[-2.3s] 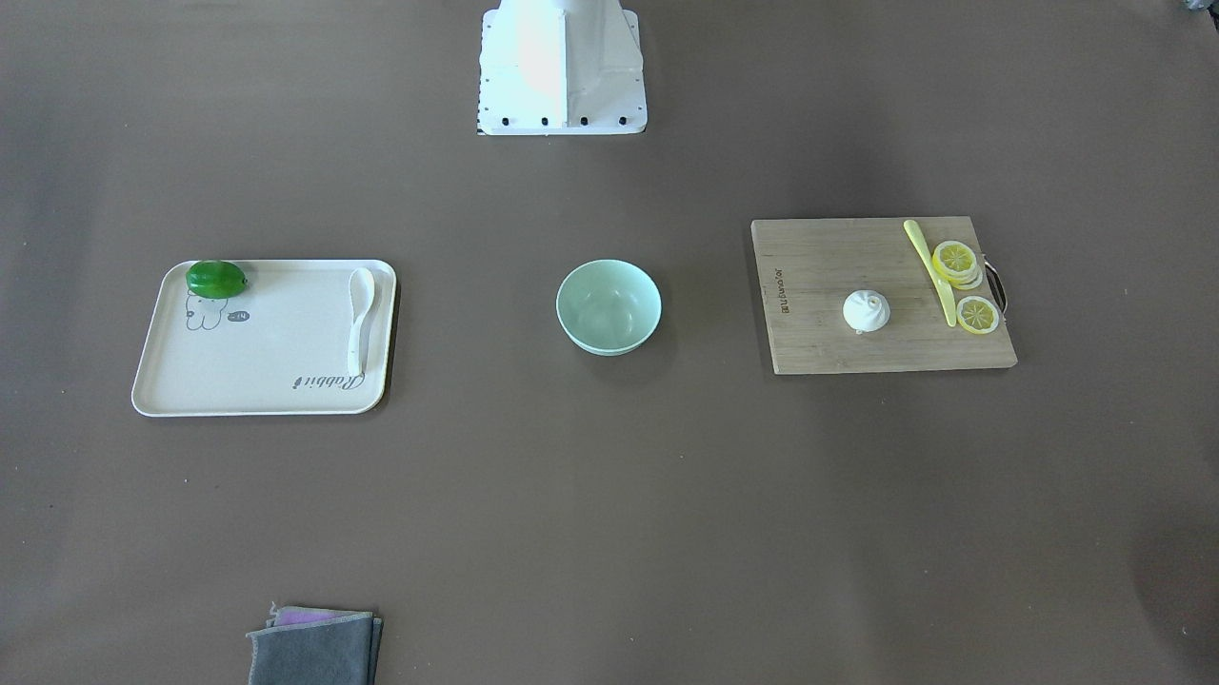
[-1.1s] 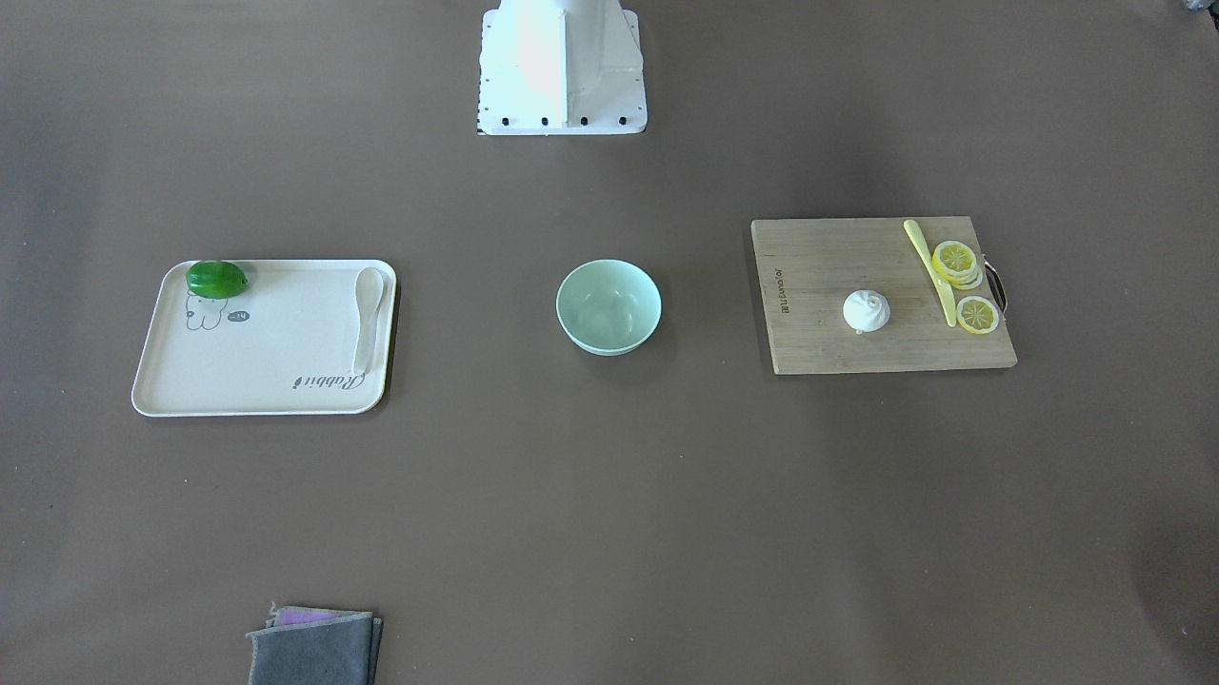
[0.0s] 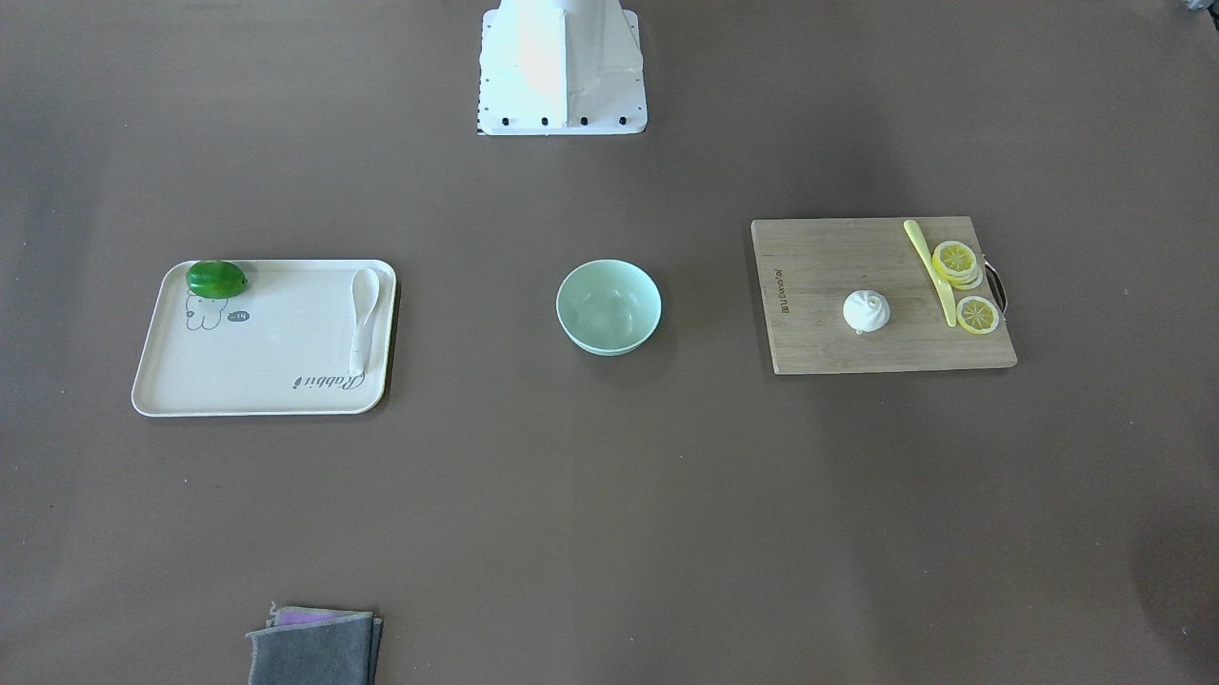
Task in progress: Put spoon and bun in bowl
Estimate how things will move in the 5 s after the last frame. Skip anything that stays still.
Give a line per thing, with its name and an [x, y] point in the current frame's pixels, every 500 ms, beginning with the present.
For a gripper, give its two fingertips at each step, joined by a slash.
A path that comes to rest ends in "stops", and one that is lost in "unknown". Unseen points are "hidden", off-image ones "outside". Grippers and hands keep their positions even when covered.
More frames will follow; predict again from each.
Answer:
robot's left gripper: outside outside outside outside outside outside [1212, 294]/[1138, 280] [1149, 317]/[1075, 301] [1093, 329]/[1022, 316] stops
robot's right gripper: outside outside outside outside outside outside [114, 337]/[34, 355] [281, 351]/[208, 356] [365, 349]/[298, 351] [380, 342]/[321, 346] [386, 338]/[335, 342]

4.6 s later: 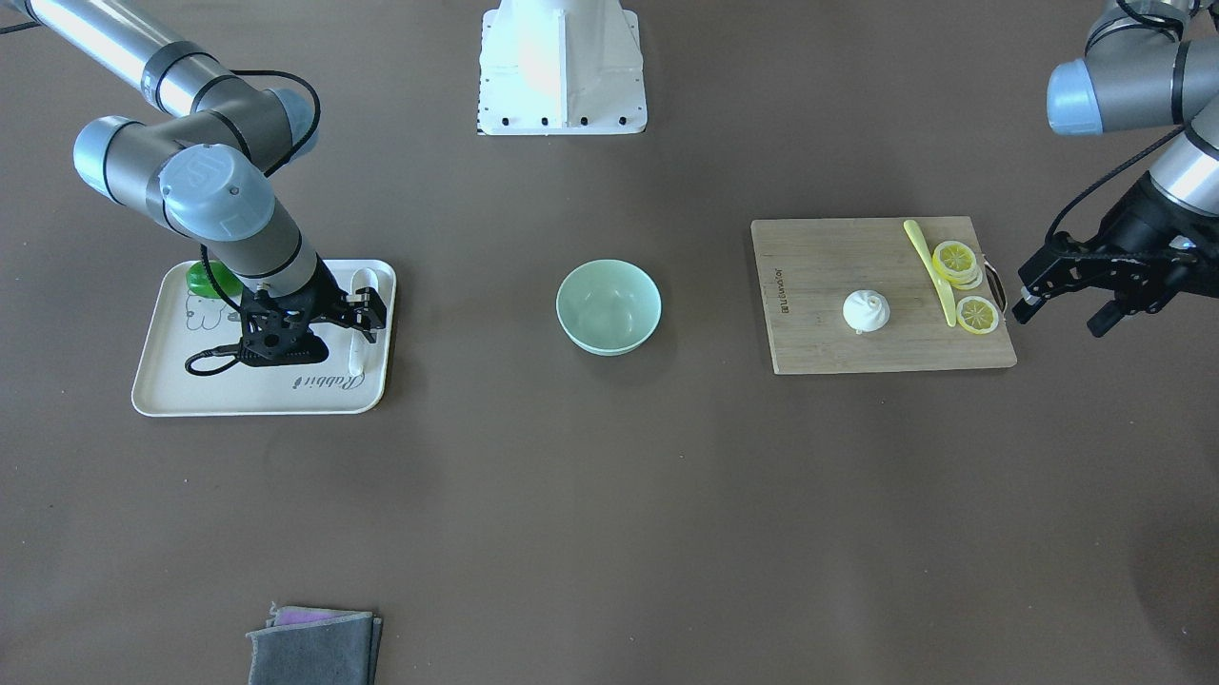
white spoon: [360, 318] [360, 318] [360, 318] [384, 317] [418, 315] [452, 314] [510, 314] [539, 310] [555, 305] [574, 308] [596, 320]
white bun: [867, 310] [867, 310] [867, 310] [867, 310] [867, 310] [867, 310] [867, 310] [865, 306] [862, 300] [861, 293] [861, 285]
robot's left gripper: [1090, 332]/[1019, 319] [1089, 333]/[1017, 319] [1089, 333]/[1017, 319] [1084, 335]/[1013, 321] [1025, 333]/[957, 319] [939, 316]/[876, 303] [904, 310]/[842, 298] [892, 315]/[847, 306] [873, 321]/[862, 319] [871, 297]/[866, 296] [869, 293]/[865, 292]
robot's right gripper: [381, 342]/[323, 345] [386, 338]/[336, 342] [381, 342]/[361, 343] [387, 346]/[375, 347] [409, 346]/[397, 347] [465, 340]/[452, 342] [528, 343]/[515, 345] [566, 328]/[553, 330] [579, 324]/[566, 326] [590, 326]/[577, 327] [616, 341]/[603, 343]

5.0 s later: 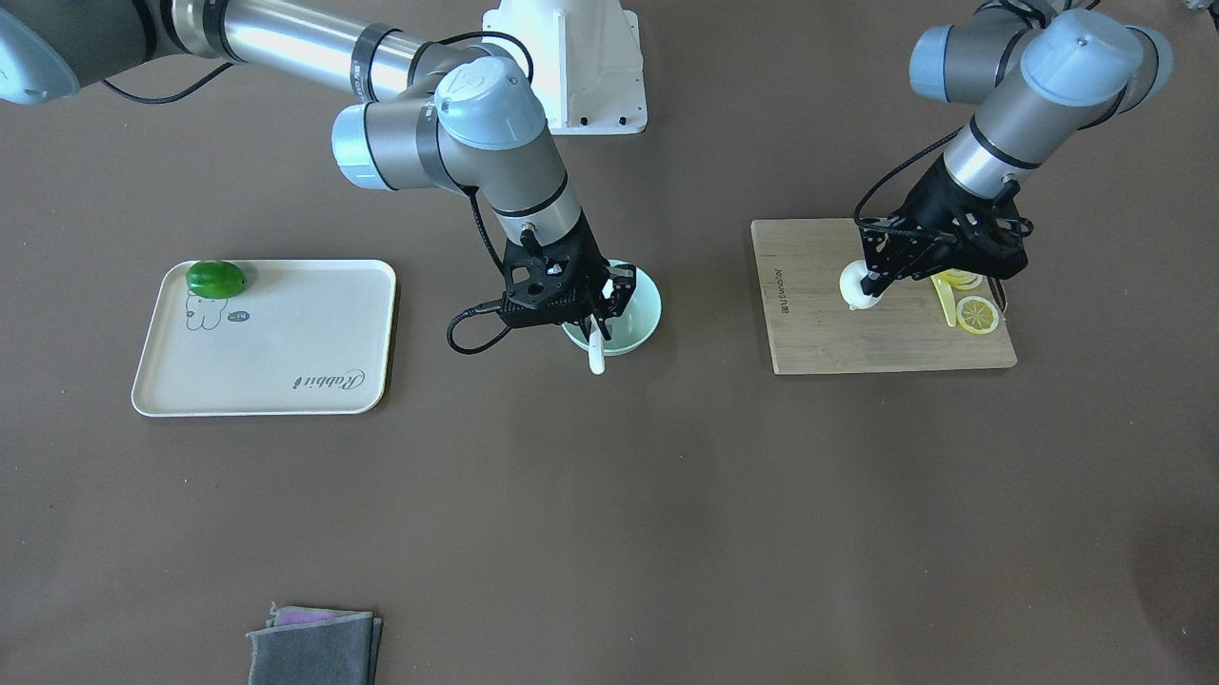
white bun: [861, 285] [845, 287] [767, 284] [658, 279] [639, 286] [620, 294] [606, 299] stops
robot's left gripper: [869, 293]/[865, 292] [863, 293]/[859, 292] [775, 288]/[771, 287] [662, 292]/[658, 291] [623, 299]/[619, 299] [635, 287]/[592, 282] [775, 262]/[696, 254] [1055, 281]/[963, 291] outside/[1187, 310] outside outside
robot's right gripper: [616, 341]/[603, 343] [636, 335]/[589, 341] [597, 322]/[524, 333] [408, 354]/[333, 369] [246, 377]/[168, 399] [168, 377]/[86, 399] [25, 366]/outside outside outside outside outside

